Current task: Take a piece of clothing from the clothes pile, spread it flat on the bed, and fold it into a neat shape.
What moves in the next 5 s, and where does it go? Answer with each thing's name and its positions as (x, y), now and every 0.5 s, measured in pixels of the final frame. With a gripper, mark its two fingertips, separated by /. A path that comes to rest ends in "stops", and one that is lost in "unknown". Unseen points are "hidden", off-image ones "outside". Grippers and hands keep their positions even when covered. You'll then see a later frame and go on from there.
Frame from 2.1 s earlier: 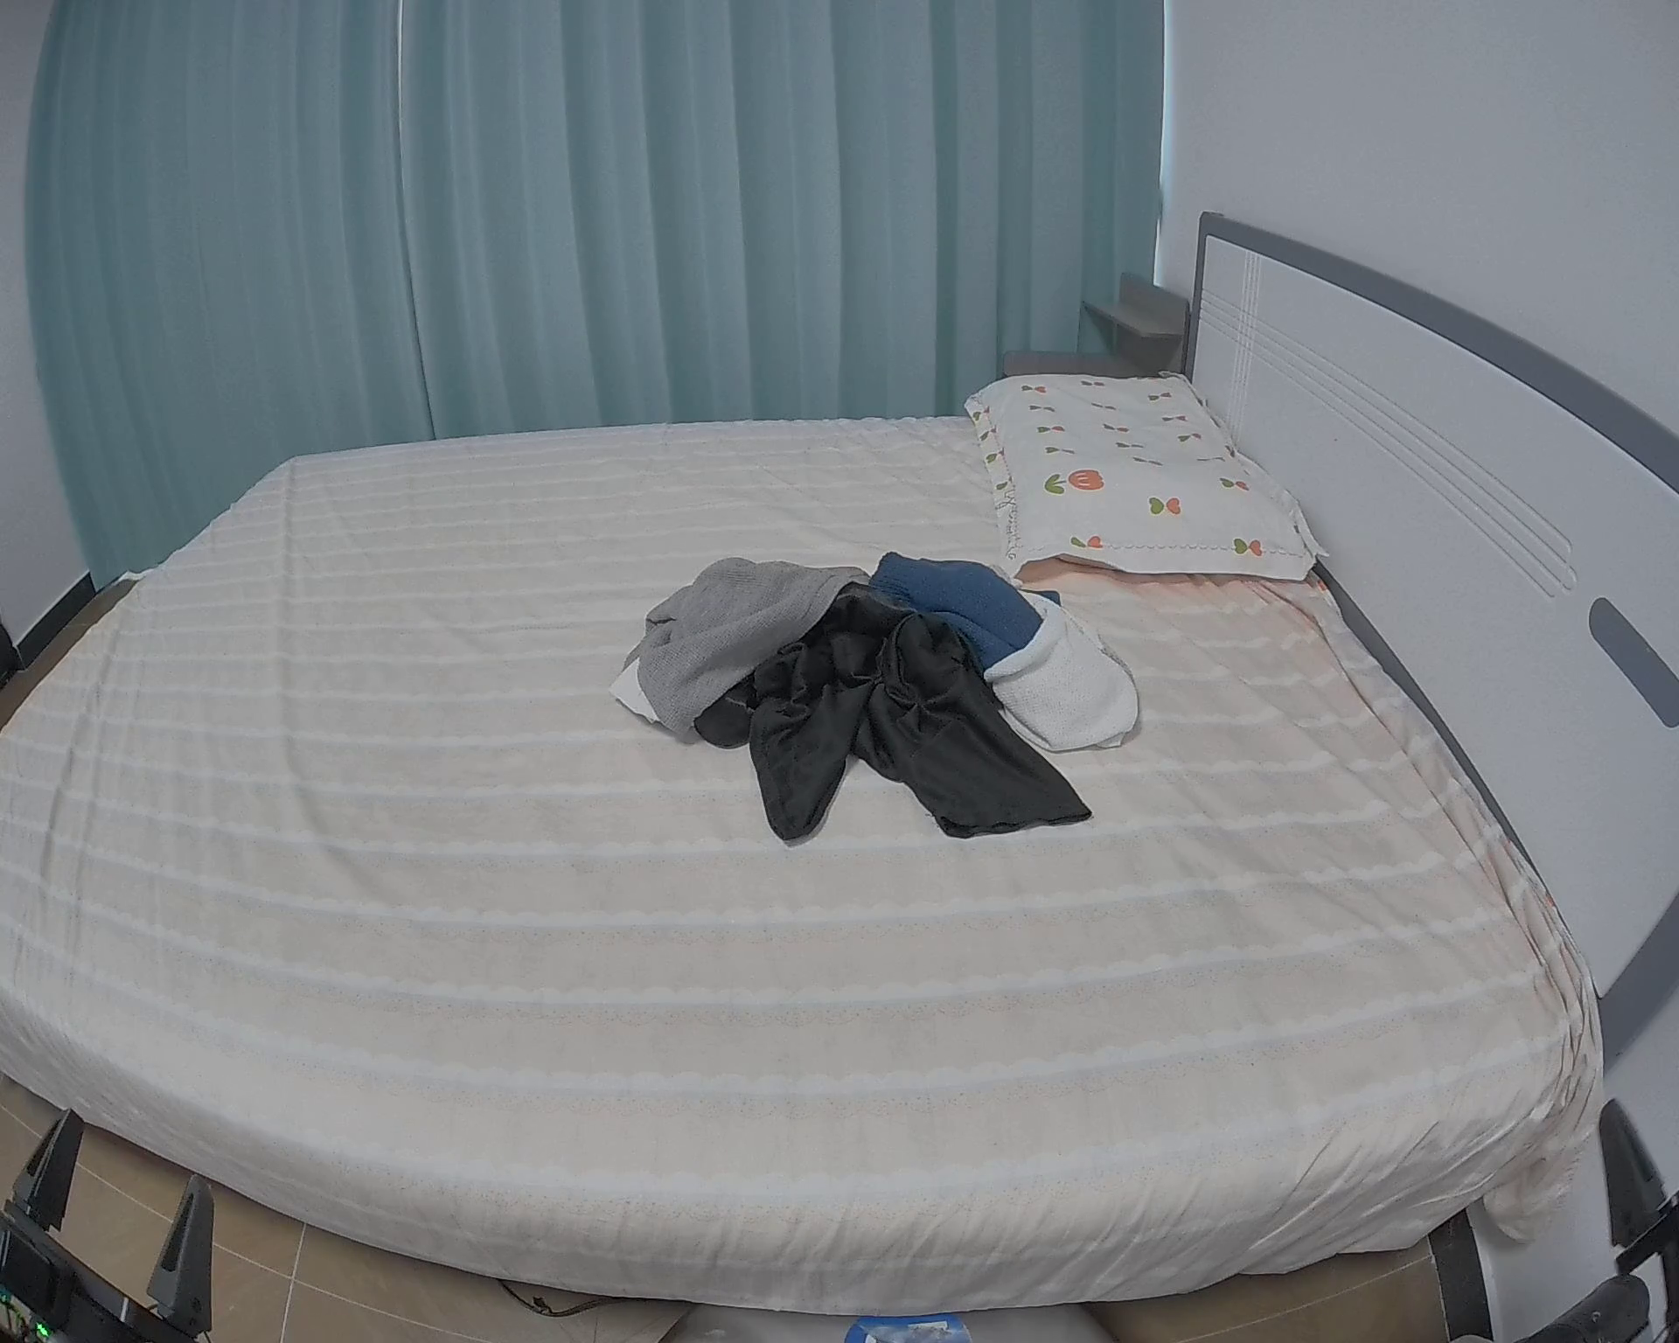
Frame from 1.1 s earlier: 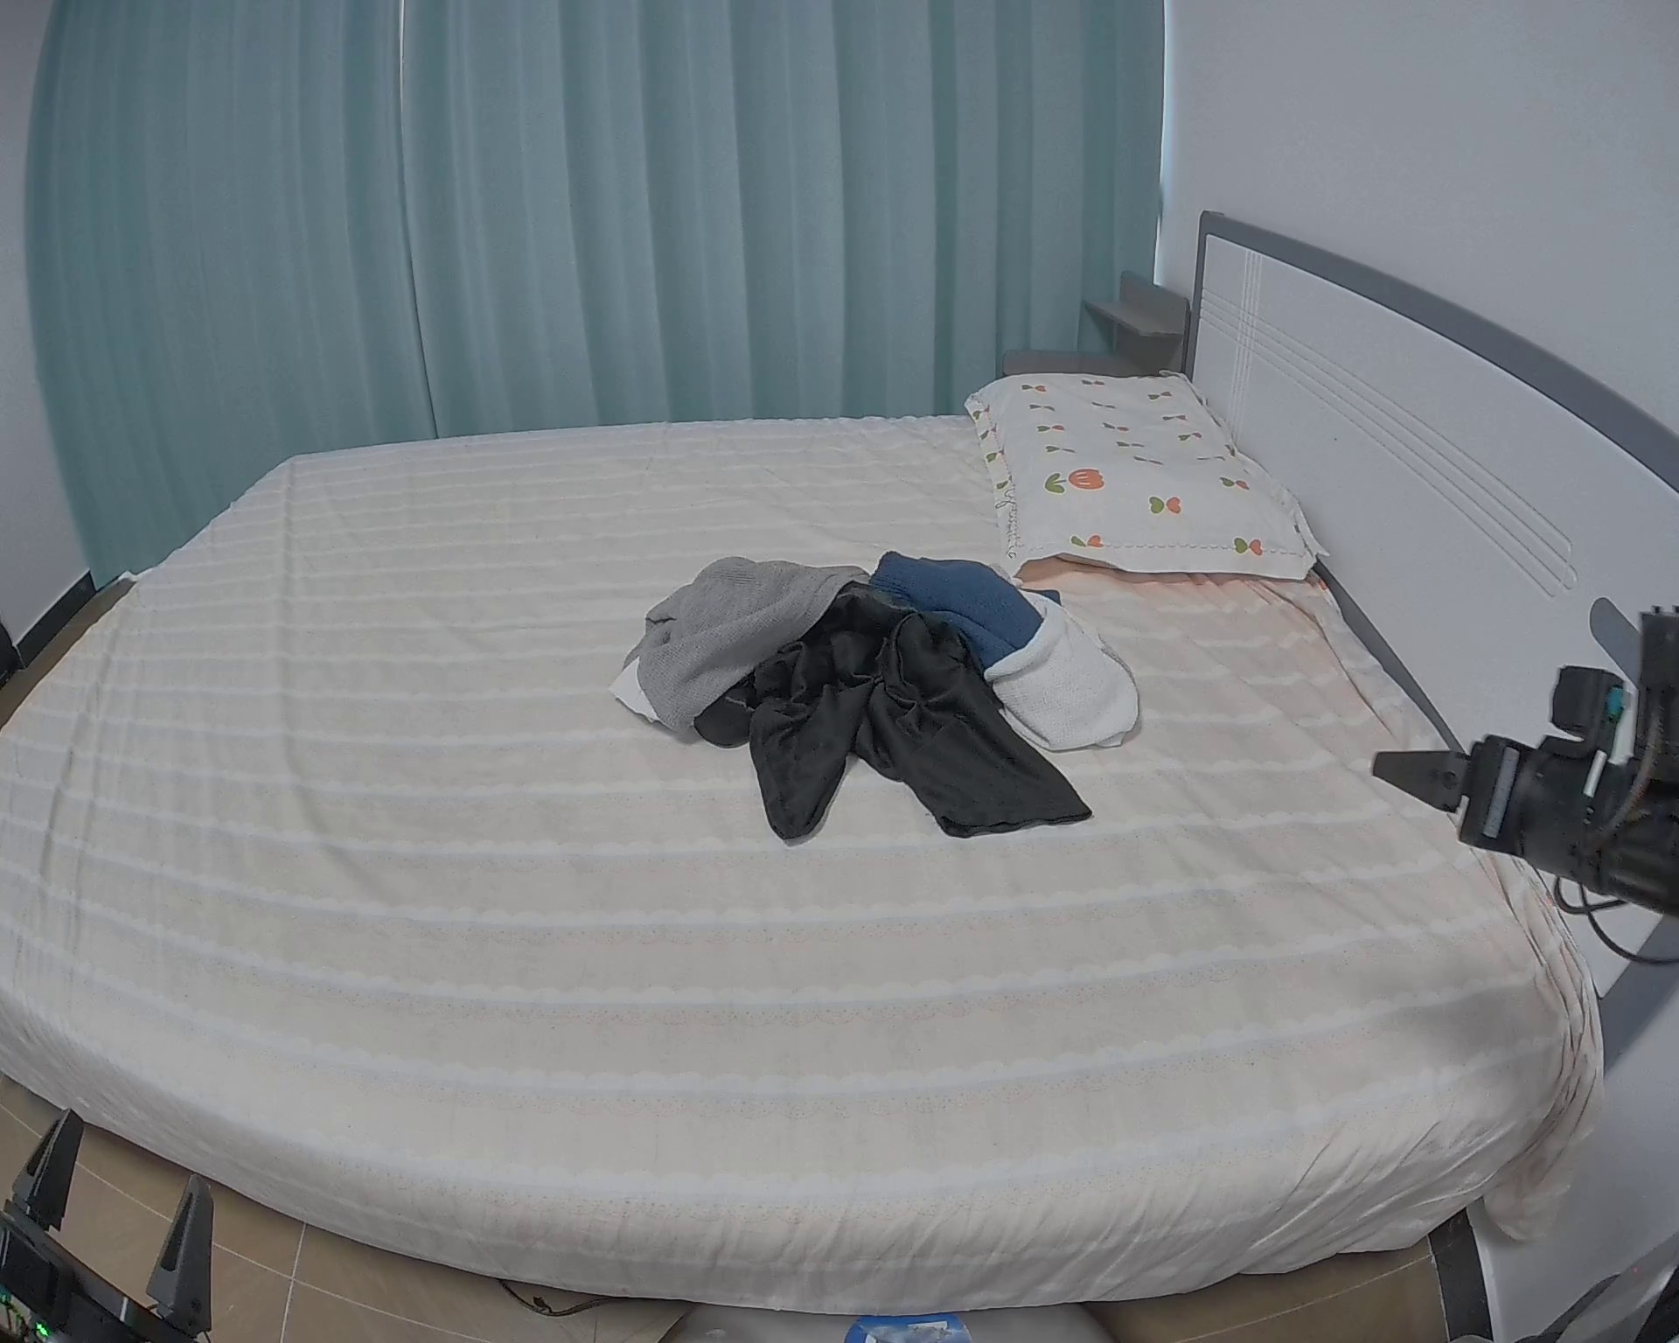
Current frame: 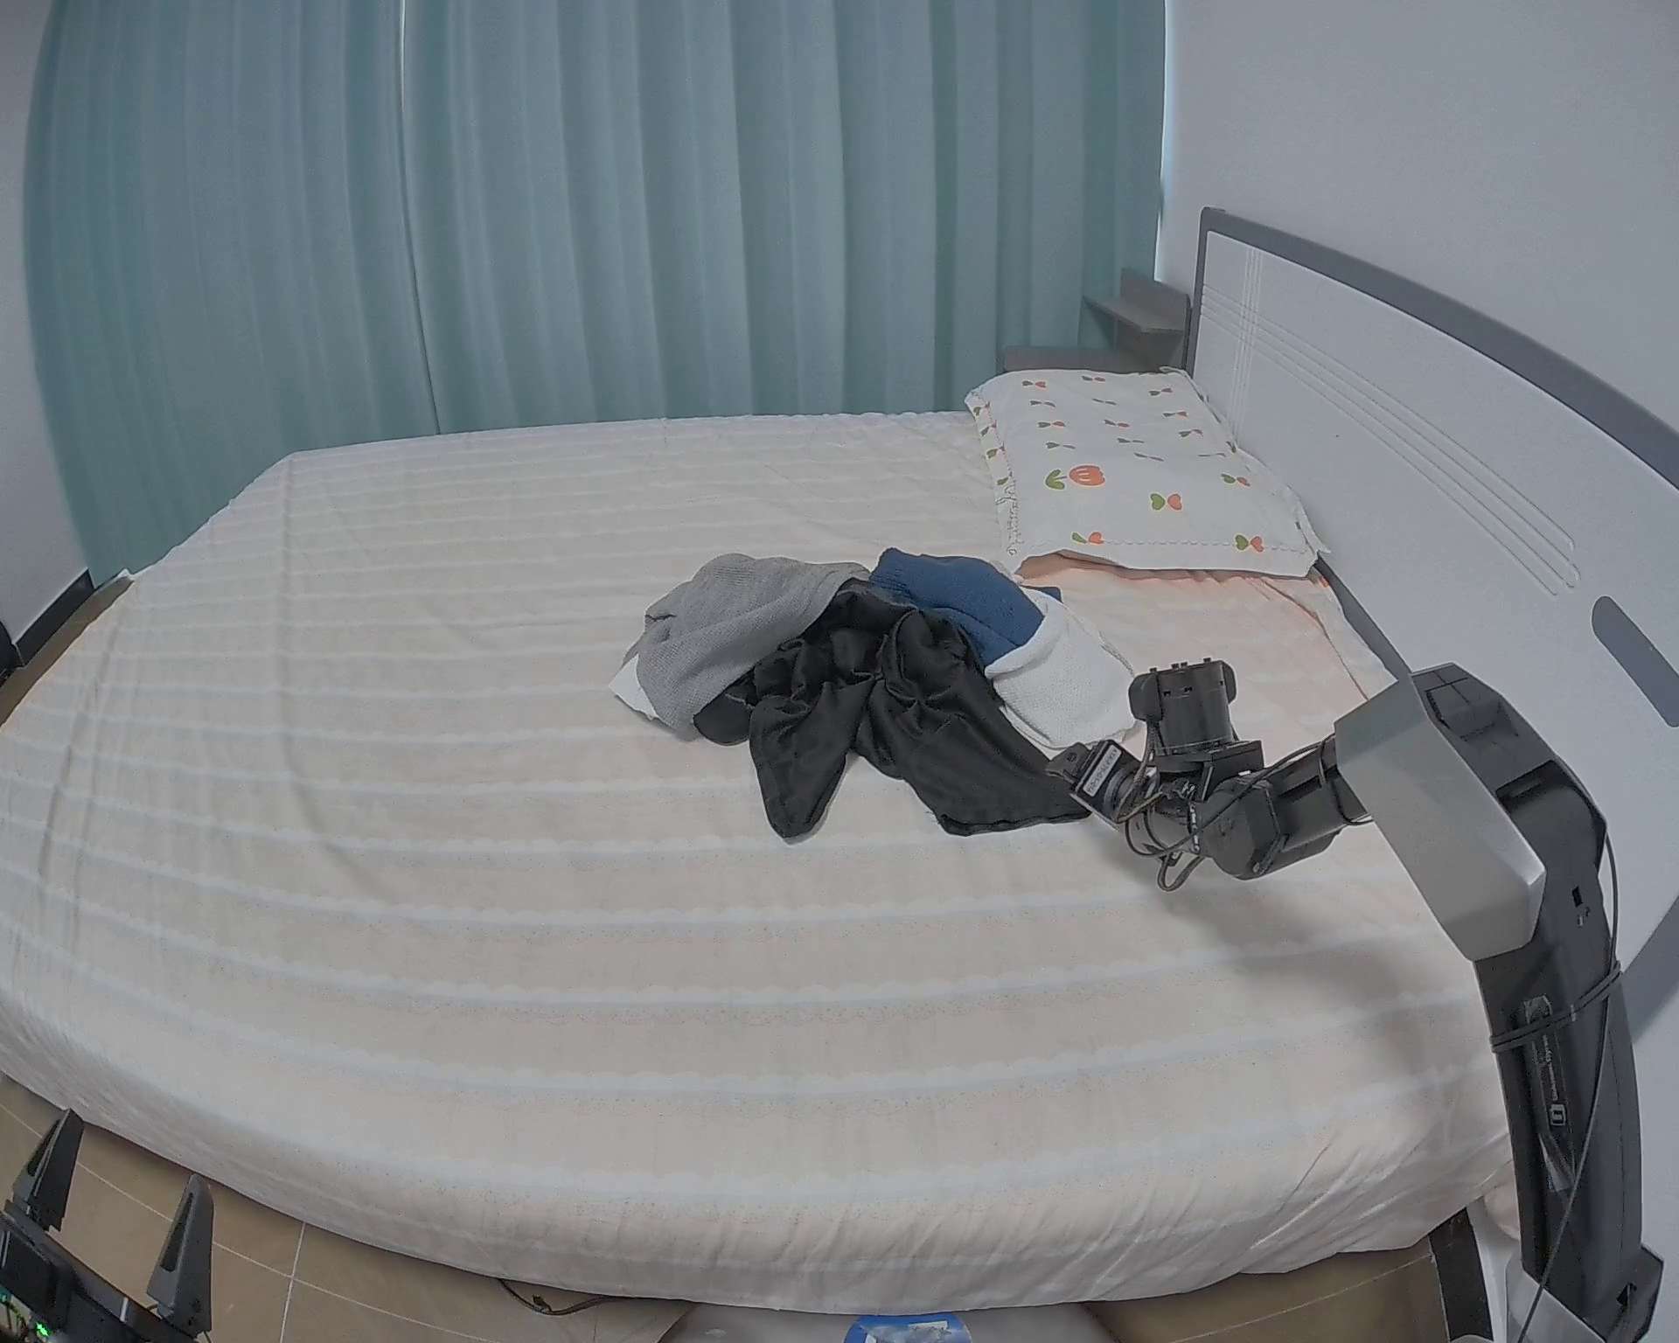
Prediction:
black T-shirt: (905, 724) (905, 724) (905, 724) (911, 729) (919, 736) (995, 750) (1099, 766) (1091, 766) (1078, 787) (1091, 750) (1094, 732)
robot's left gripper: (80, 1117)/(200, 1182) (80, 1117)/(200, 1182) (80, 1117)/(200, 1182) (80, 1117)/(200, 1182) (80, 1117)/(200, 1182) (81, 1116)/(203, 1185) (13, 1020)/(115, 1096) (210, 962)/(331, 1045) (493, 988)/(624, 1041) (714, 957)/(847, 996) (784, 946)/(908, 977)
robot's right gripper: (1057, 755)/(1135, 816) (1024, 754)/(1101, 812) (1030, 784)/(1057, 804) (1053, 777)/(1057, 781) (1077, 787)/(1082, 791) (1187, 535)/(1189, 542) (1296, 363)/(1296, 373) (1272, 386)/(1272, 395) (1240, 422)/(1242, 431) (1254, 337)/(1256, 346) (1256, 305)/(1257, 314)

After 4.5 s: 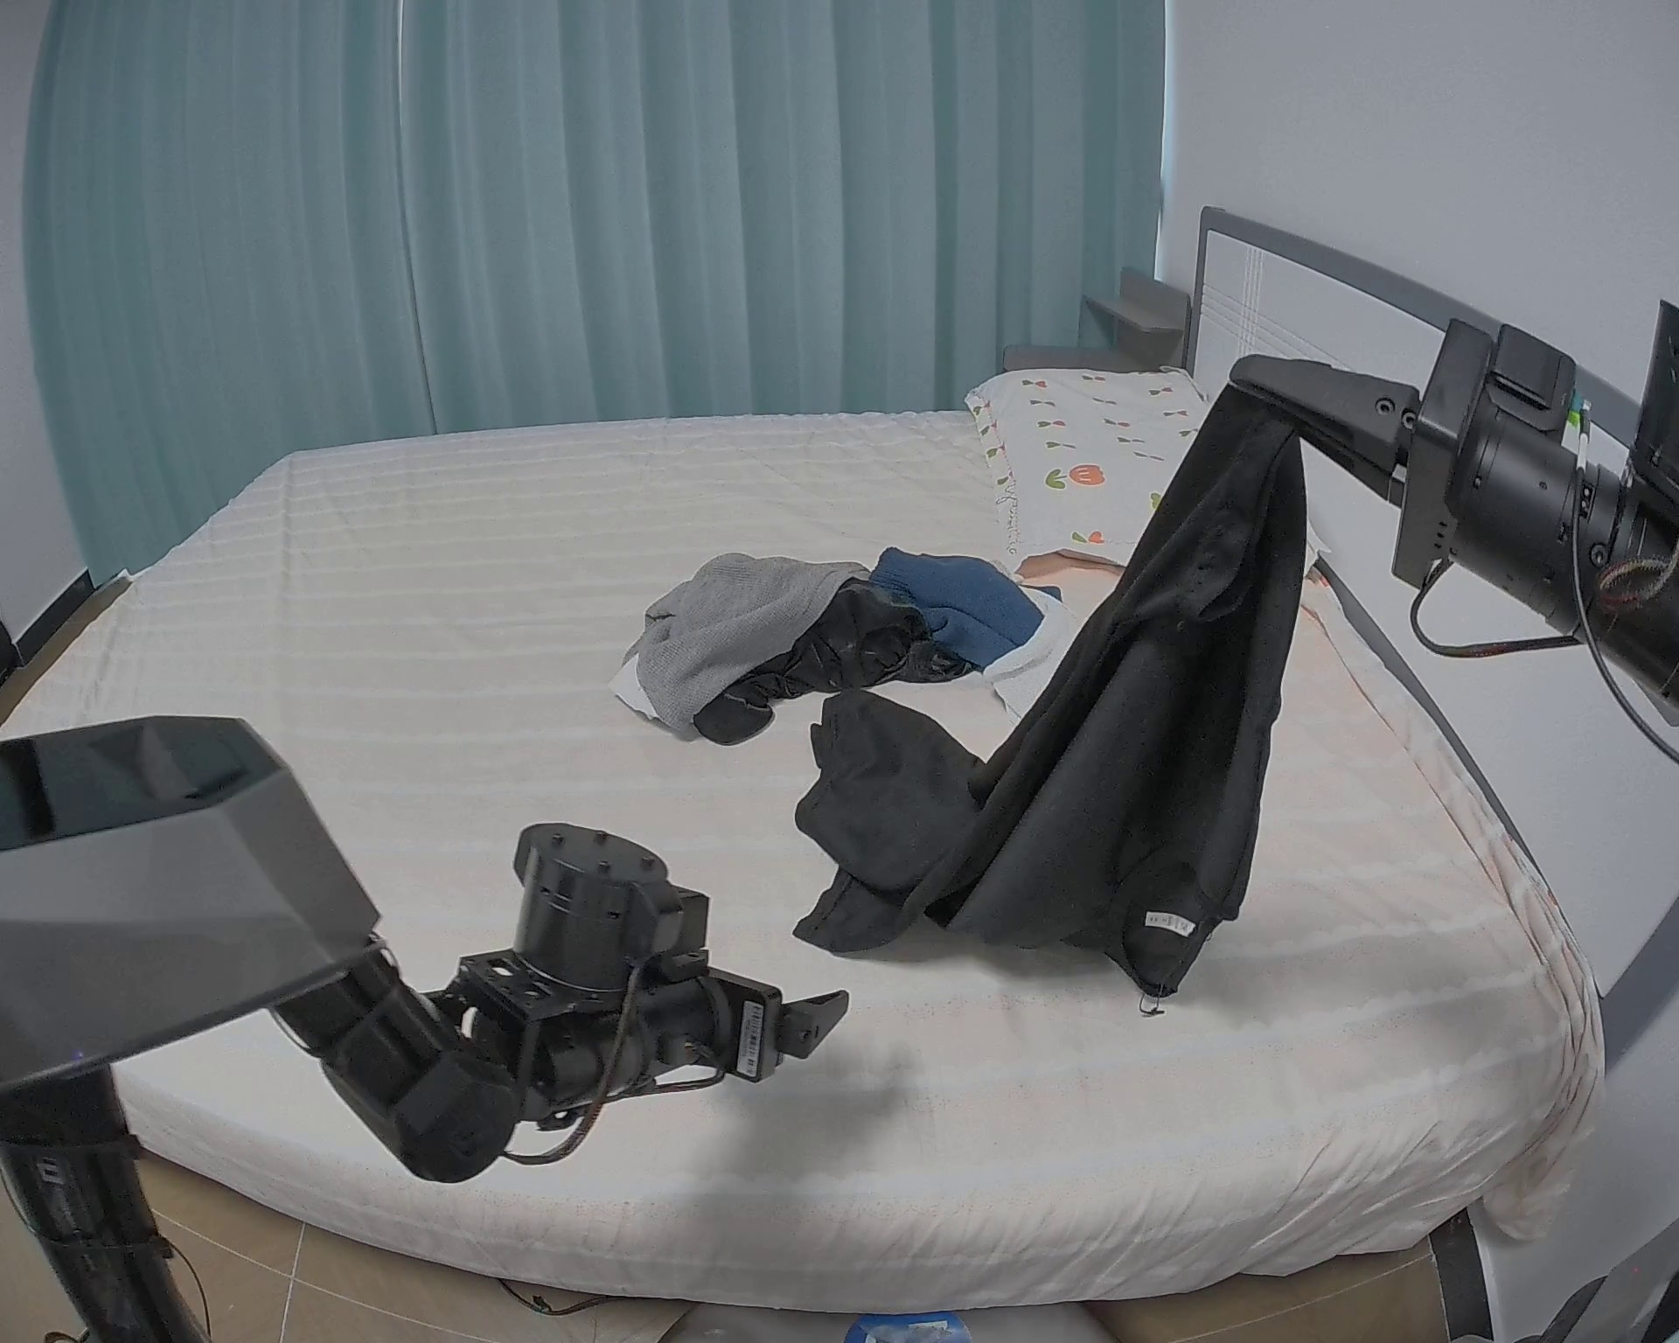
black T-shirt: (1091, 750) (1094, 732) (1094, 732) (1097, 769) (1091, 763) (1027, 810) (963, 856) (922, 875) (887, 887) (889, 876) (911, 876)
robot's left gripper: (714, 957)/(847, 996) (784, 946)/(908, 977) (855, 935)/(871, 937) (827, 860)/(834, 859) (759, 720)/(767, 717) (667, 537)/(675, 532) (598, 732)/(605, 727) (599, 886)/(605, 881) (587, 914)/(593, 909) (565, 865)/(570, 858) (543, 848)/(548, 841)
robot's right gripper: (1254, 337)/(1256, 346) (1256, 305)/(1257, 314) (1260, 309)/(1261, 319) (1241, 401)/(1244, 409) (1269, 353)/(1271, 362) (1212, 438)/(1216, 445) (1219, 509)/(1224, 515) (1201, 694)/(1205, 699) (1203, 720)/(1208, 725) (1206, 723)/(1211, 727) (1223, 679)/(1228, 684)

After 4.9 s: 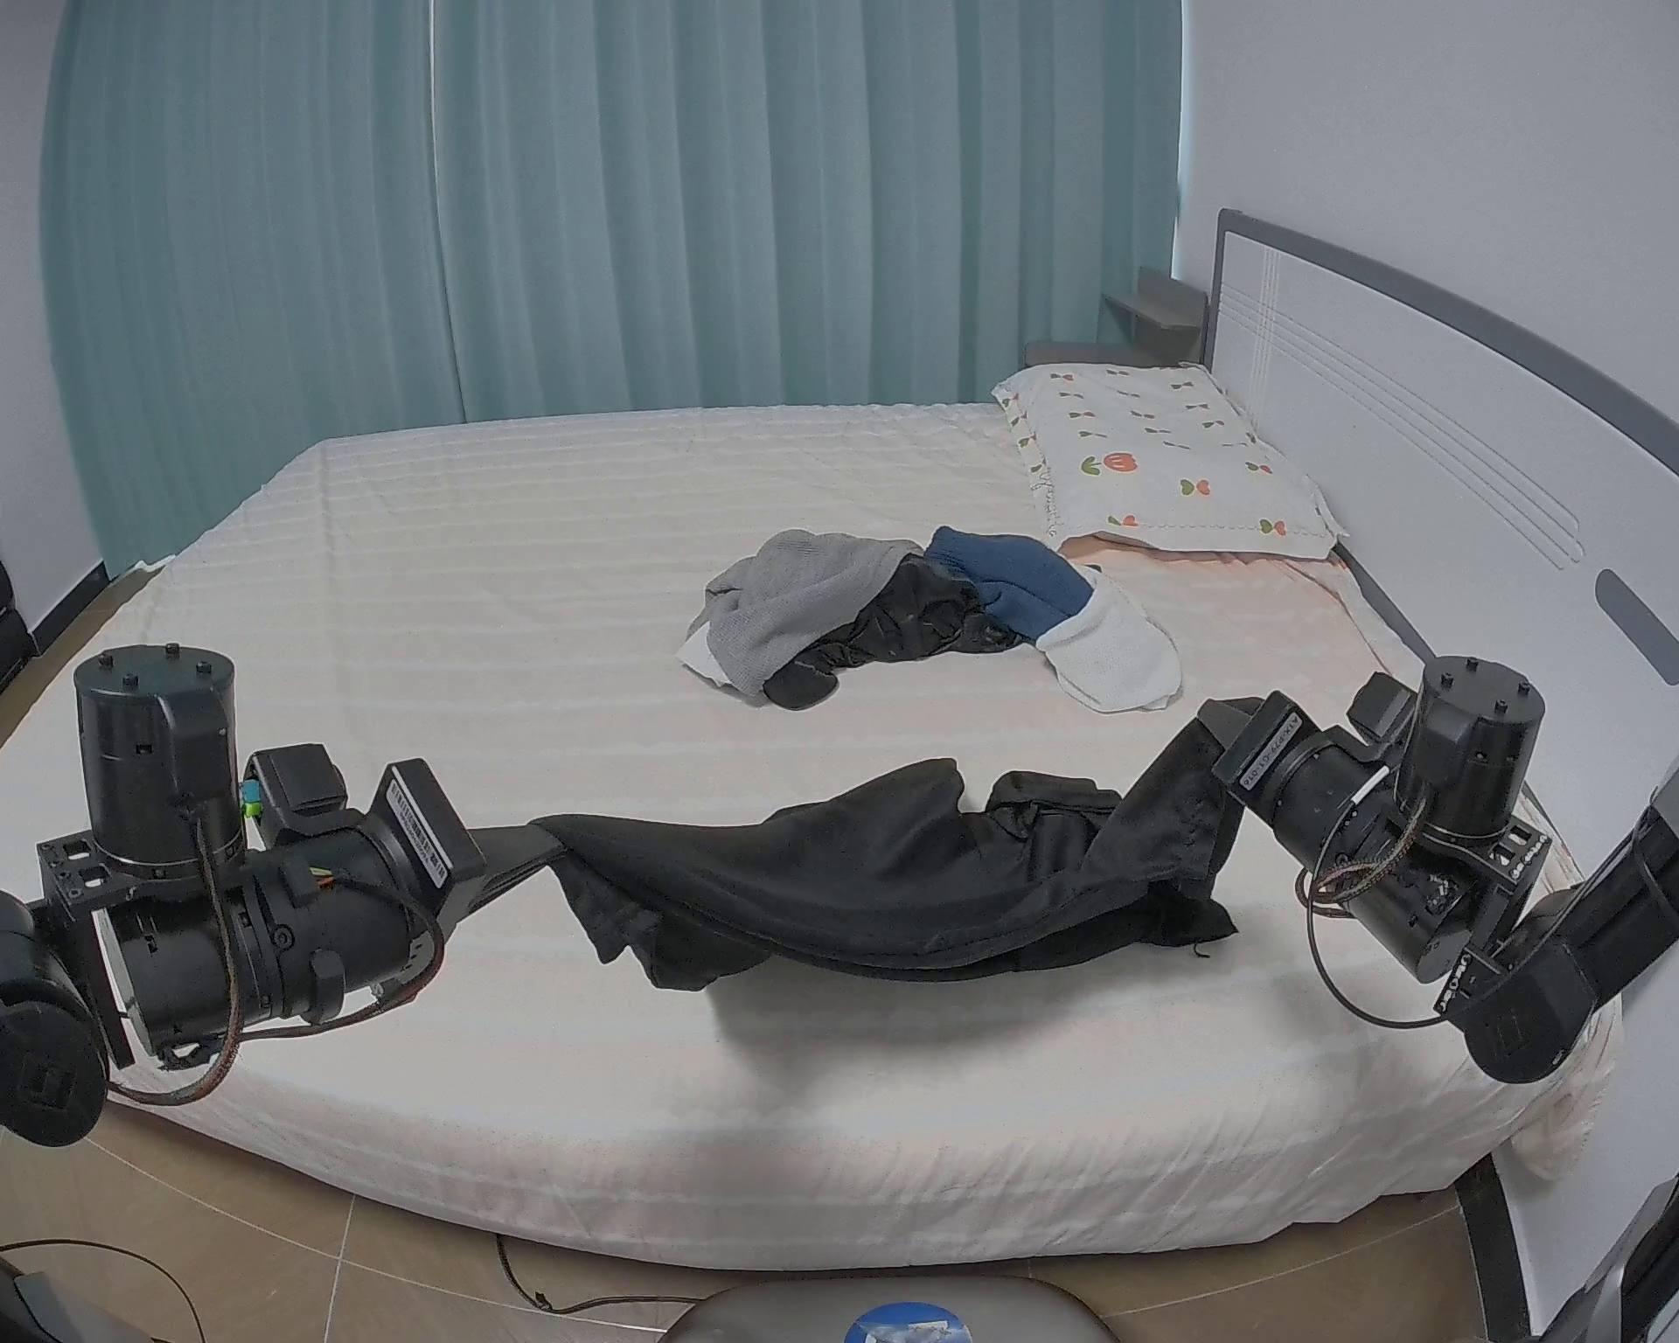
black T-shirt: (905, 876) (937, 878) (949, 887) (956, 898) (964, 906) (968, 911) (971, 915) (950, 876) (929, 837) (892, 755) (916, 690)
robot's left gripper: (547, 850)/(552, 843) (527, 817)/(531, 810) (512, 804)/(516, 797) (510, 804)/(515, 796) (511, 804)/(515, 797) (511, 805)/(515, 798) (510, 802)/(514, 795) (512, 805)/(516, 798) (468, 759)/(472, 752) (368, 498)/(371, 488) (484, 417)/(489, 408)
robot's right gripper: (1216, 690)/(1221, 695) (1229, 666)/(1233, 671) (1231, 660)/(1235, 666) (1221, 666)/(1225, 671) (1221, 668)/(1225, 674) (1224, 665)/(1228, 670) (1228, 662)/(1232, 667) (1245, 649)/(1249, 655) (1316, 562)/(1320, 568) (1465, 253)/(1467, 263) (1427, 197)/(1432, 206)

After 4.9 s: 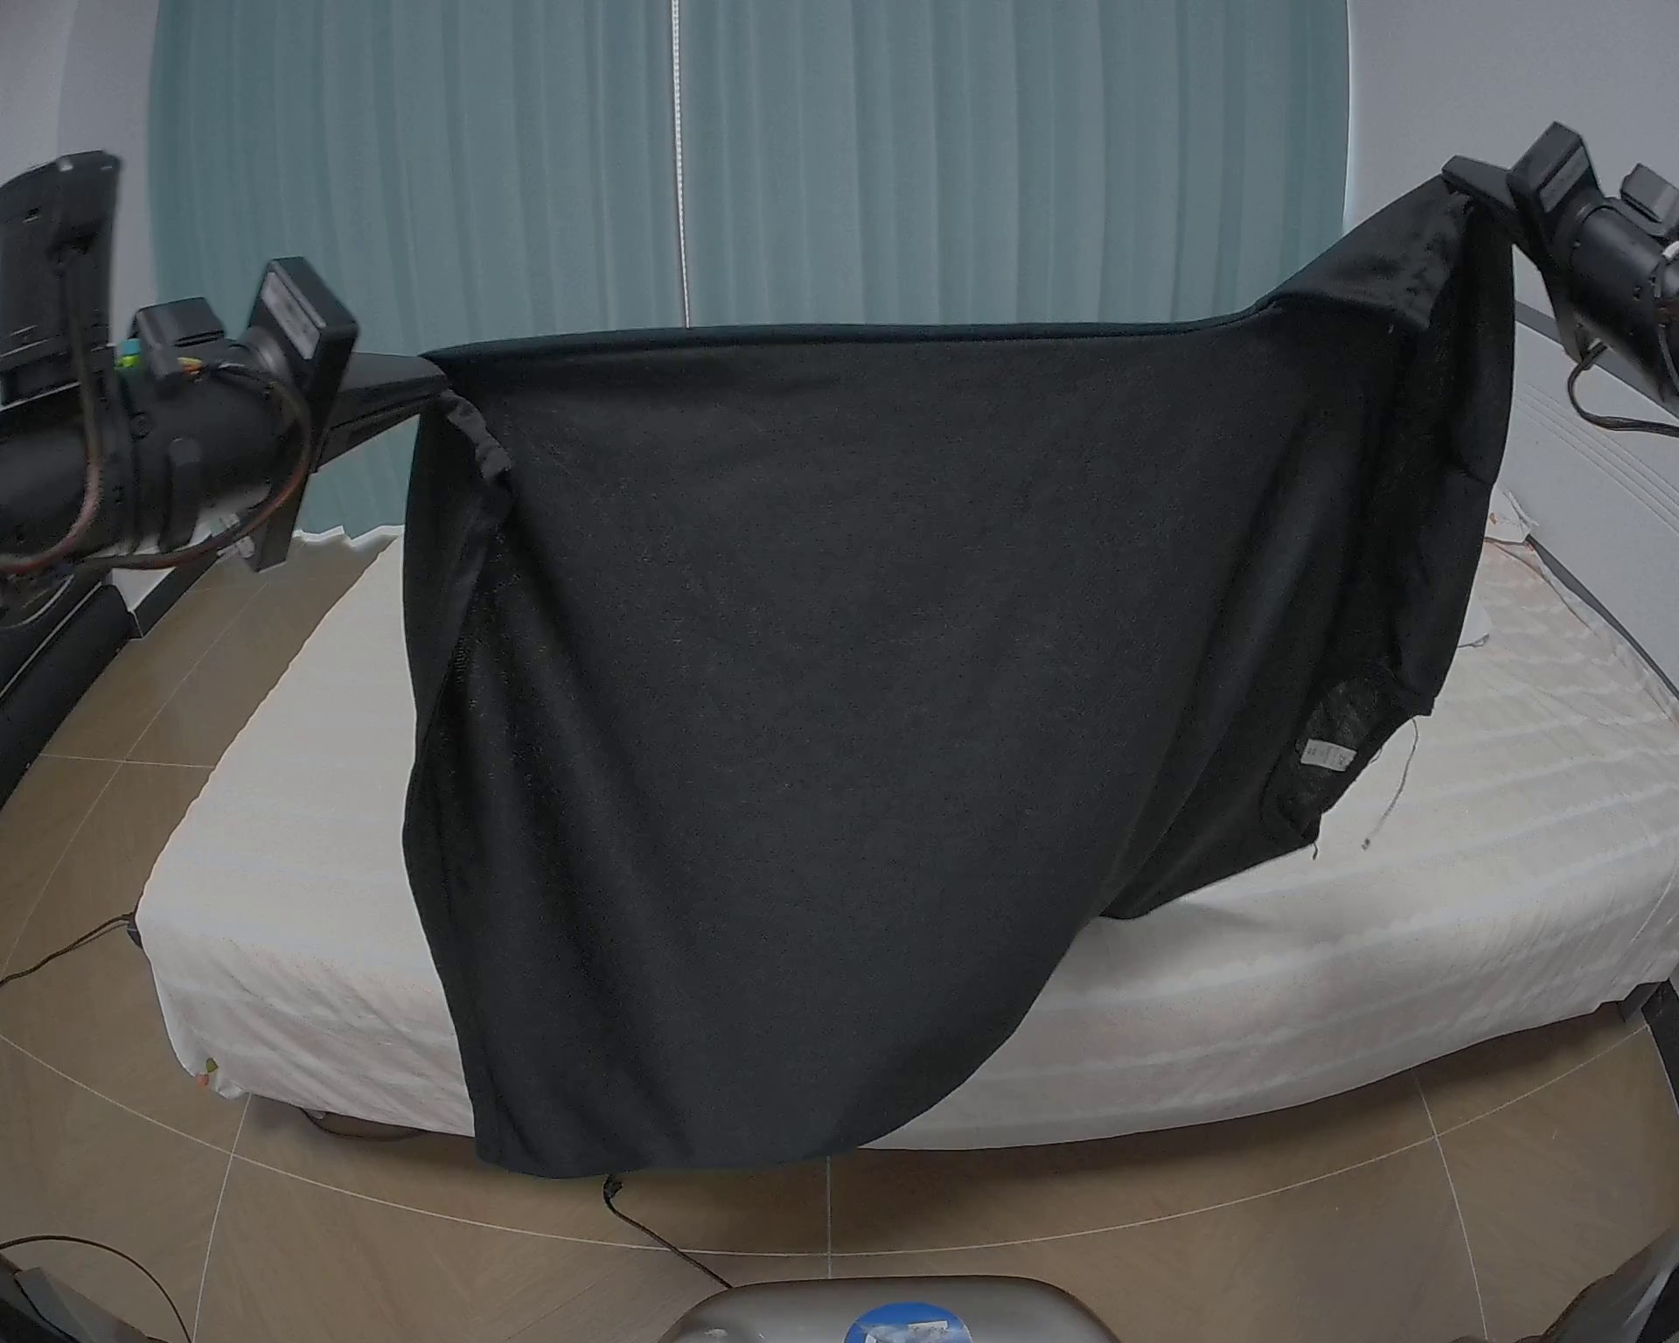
black T-shirt: (908, 682) (950, 721) (936, 808) (922, 894) (910, 964) (909, 973) (908, 981) (908, 981) (908, 950) (886, 944) (849, 939)
robot's left gripper: (452, 399)/(457, 390) (557, 465)/(562, 458) (593, 613)/(598, 607) (629, 739)/(633, 734) (631, 710)/(635, 705) (593, 746)/(647, 670) (558, 827)/(621, 737) (527, 929)/(590, 830) (517, 1048)/(580, 951) (529, 1059)/(585, 955) (514, 1054)/(574, 953)
robot's right gripper: (1447, 173)/(1452, 182) (1346, 285)/(1350, 291) (1253, 463)/(1258, 467) (1195, 642)/(1199, 647) (1194, 632)/(1198, 636) (1156, 633)/(1216, 694) (1168, 721)/(1229, 785) (1211, 763)/(1261, 842) (1225, 846)/(1271, 928) (1220, 857)/(1267, 939) (1219, 861)/(1267, 943)

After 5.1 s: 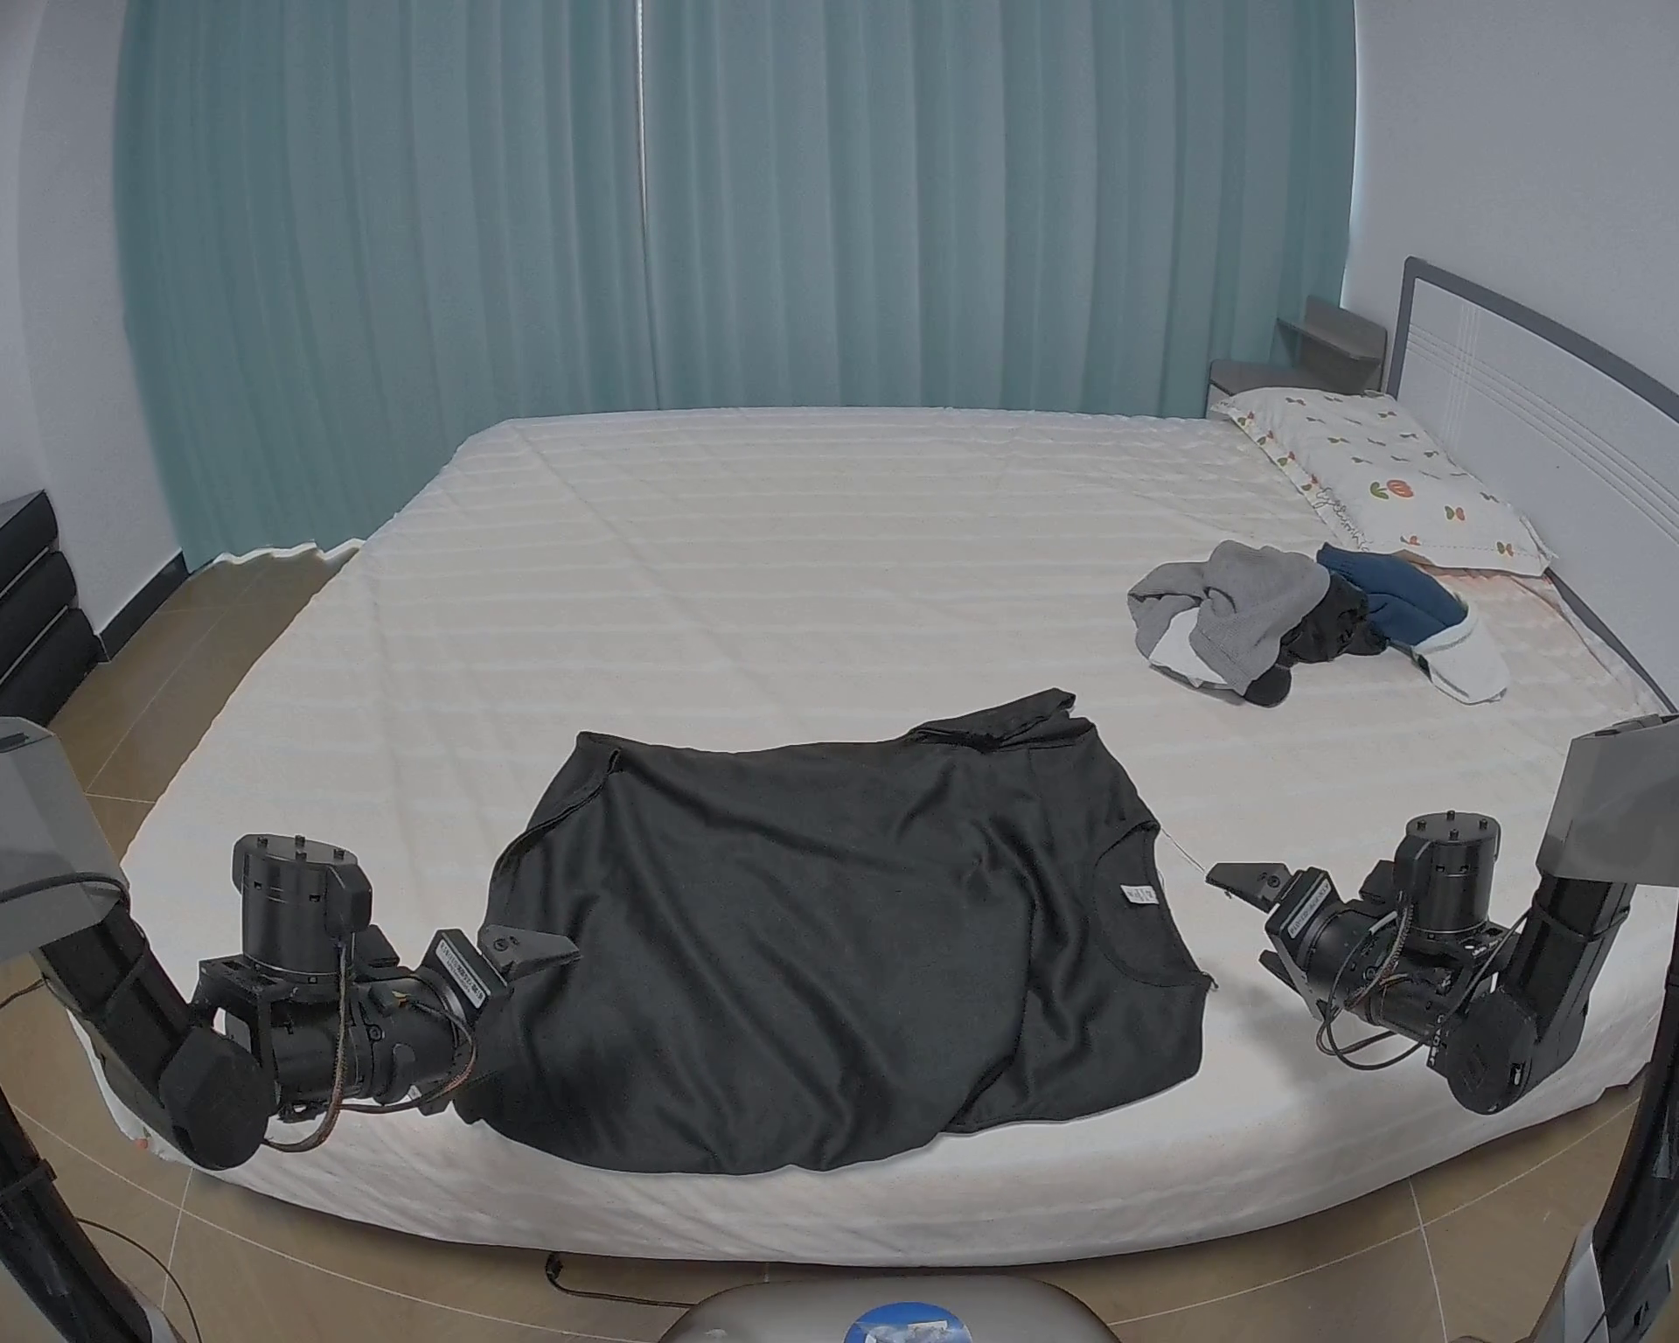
black T-shirt: (829, 939) (805, 952) (805, 952) (805, 950) (805, 945) (805, 926) (805, 900) (804, 877) stops
robot's left gripper: (501, 1051)/(565, 955) (430, 1113)/(511, 1039) (437, 1162)/(521, 1096) (452, 1132)/(504, 1096) (421, 1083)/(426, 1079) (397, 1043)/(401, 1039) (394, 998)/(398, 992) (395, 975)/(398, 969) (397, 983)/(400, 977) (401, 992)/(404, 986) (402, 997)/(405, 991)
robot's right gripper: (1216, 865)/(1264, 946) (1200, 882)/(1252, 961) (1201, 880)/(1253, 960) (1198, 884)/(1250, 963) (1157, 948)/(1219, 1018) (1153, 977)/(1161, 985) (1159, 834)/(1162, 838) (1130, 736)/(1134, 740) (1087, 716)/(1102, 731) (1090, 784)/(1163, 842) (992, 893)/(1080, 940)

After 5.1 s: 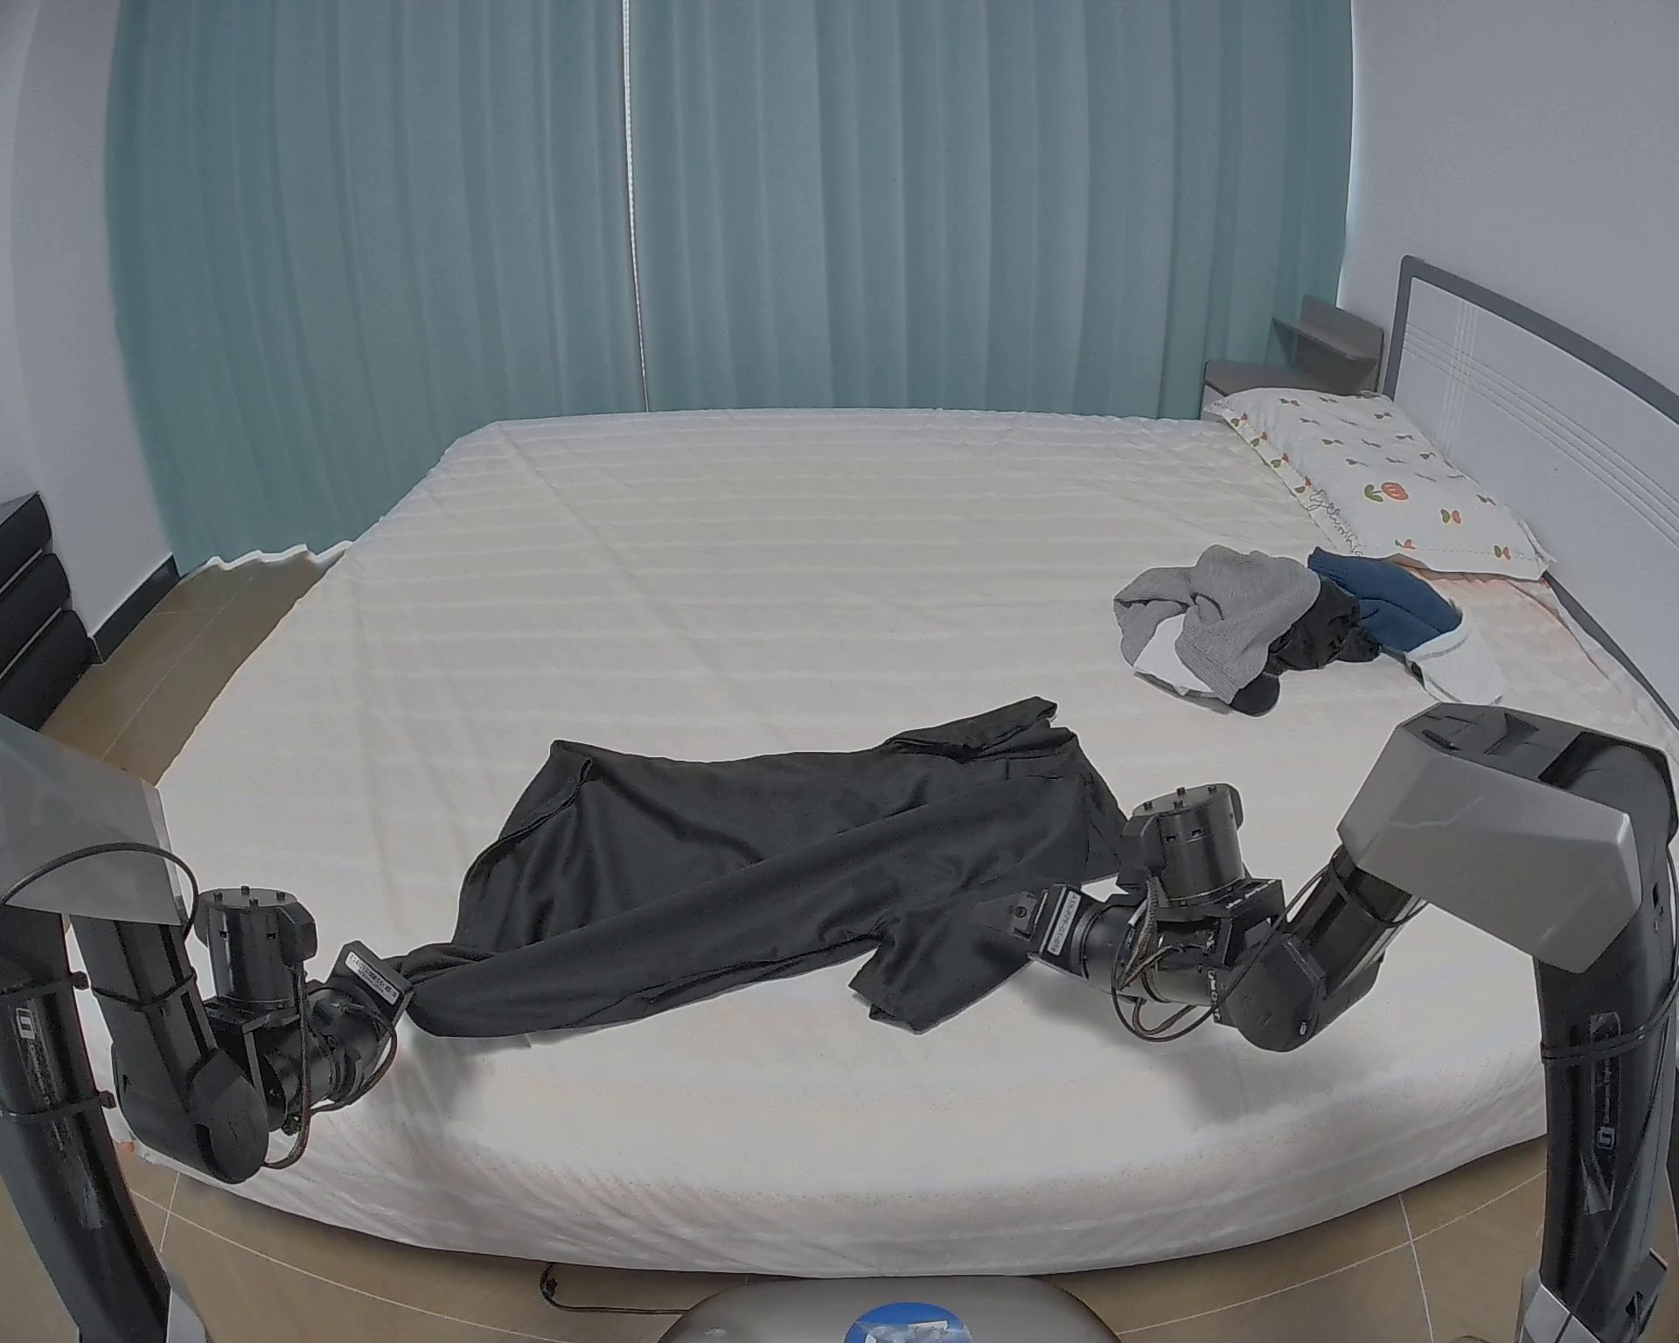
black T-shirt: (798, 868) (799, 870) (806, 892) (822, 952) (827, 982) (828, 984) (850, 986) (889, 1000) (892, 1024) (903, 1035) (921, 1036)
robot's left gripper: (402, 997)/(405, 991) (402, 997)/(405, 991) (393, 1010)/(397, 1005) (414, 1115)/(420, 1112) (401, 1134)/(460, 1108) (374, 1092)/(459, 1032) (364, 1065)/(436, 992) (373, 1057)/(439, 982) stops
robot's right gripper: (982, 904)/(1071, 949) (1011, 919)/(1025, 926) (1103, 950)/(1109, 952) (1210, 1088)/(1215, 1089) (1148, 1110)/(1247, 1120) (1132, 1011)/(1223, 1059) (1143, 1011)/(1224, 1070) stops

